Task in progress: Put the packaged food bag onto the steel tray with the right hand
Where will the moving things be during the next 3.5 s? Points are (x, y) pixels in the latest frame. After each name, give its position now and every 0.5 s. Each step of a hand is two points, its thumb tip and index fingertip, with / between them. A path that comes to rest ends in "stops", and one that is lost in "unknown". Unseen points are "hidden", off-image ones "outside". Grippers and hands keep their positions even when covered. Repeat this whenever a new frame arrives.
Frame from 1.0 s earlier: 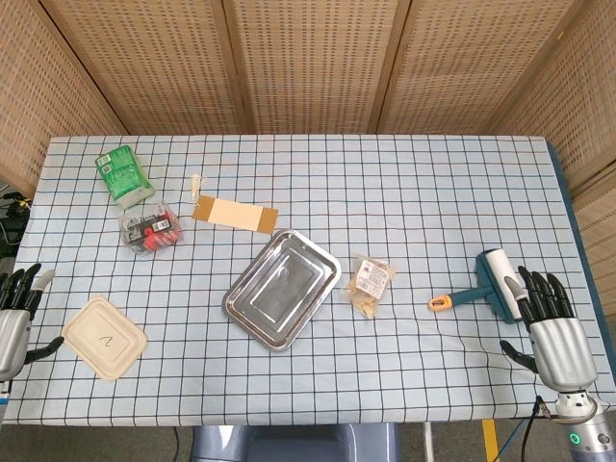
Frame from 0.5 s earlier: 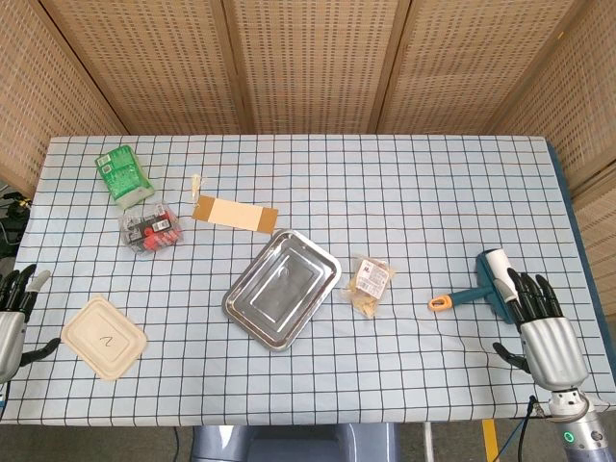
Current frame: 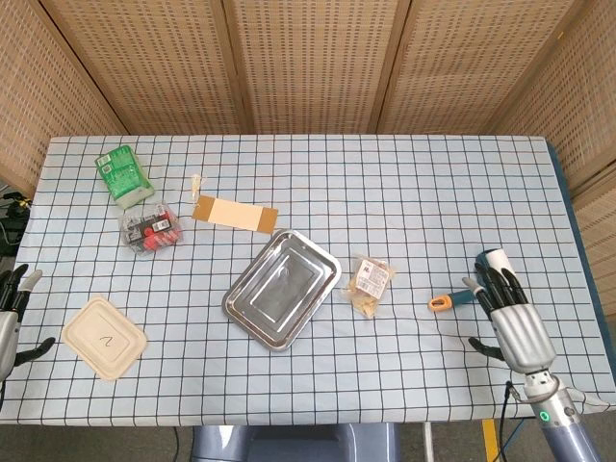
clear packaged food bag with white label: (370, 285) (370, 285) (369, 285) (361, 288) (340, 293) (303, 293) (295, 282) (300, 286)
right robot hand: (470, 340)/(464, 279) (417, 318)/(407, 260) (386, 308)/(373, 254) (372, 309)/(360, 261) (352, 310)/(340, 268) (318, 309)/(302, 267) (311, 295)/(293, 253) (329, 291)/(311, 241)

